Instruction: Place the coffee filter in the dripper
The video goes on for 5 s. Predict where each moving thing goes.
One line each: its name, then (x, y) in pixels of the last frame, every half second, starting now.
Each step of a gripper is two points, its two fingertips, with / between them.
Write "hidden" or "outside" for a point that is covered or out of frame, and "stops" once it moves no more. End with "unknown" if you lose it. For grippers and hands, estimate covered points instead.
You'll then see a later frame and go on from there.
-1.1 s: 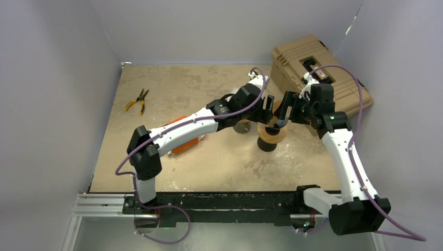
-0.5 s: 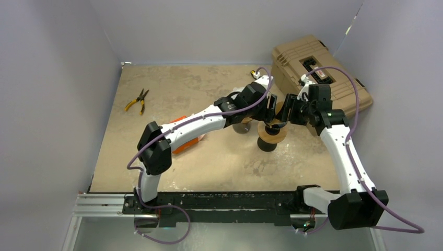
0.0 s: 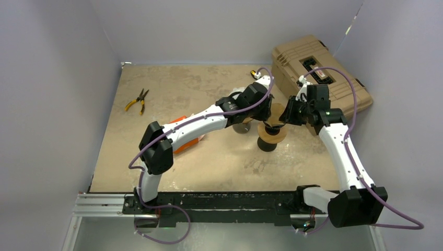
robot's left gripper: (265, 113)/(270, 114) (266, 113)/(268, 113) (263, 112)/(271, 115) (262, 104)/(275, 107) (255, 103)/(270, 108) (234, 94)/(253, 98) (186, 100)/(208, 100) (160, 125)/(182, 121) (151, 129)/(173, 122) (145, 130)/(166, 125) (146, 124)/(167, 122)
robot's right gripper: (280, 118)/(283, 119) (282, 119)/(282, 119) (281, 115)/(288, 116) (282, 110)/(292, 112) (286, 110)/(293, 112) (285, 106)/(299, 108) (293, 102)/(314, 108) (296, 116)/(315, 126) (295, 124)/(311, 136) (300, 122)/(317, 132) (292, 116)/(311, 121)

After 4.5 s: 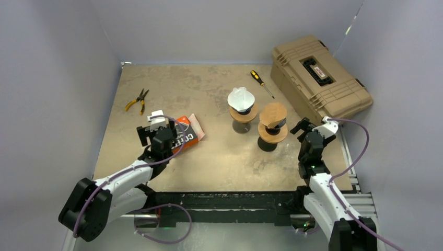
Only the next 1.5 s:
robot's left gripper: (144, 130)/(166, 124) (146, 123)/(167, 121) (145, 118)/(166, 117) (145, 118)/(166, 116)
robot's right gripper: (300, 122)/(317, 132) (291, 116)/(311, 121) (284, 108)/(304, 110) (289, 105)/(309, 109)

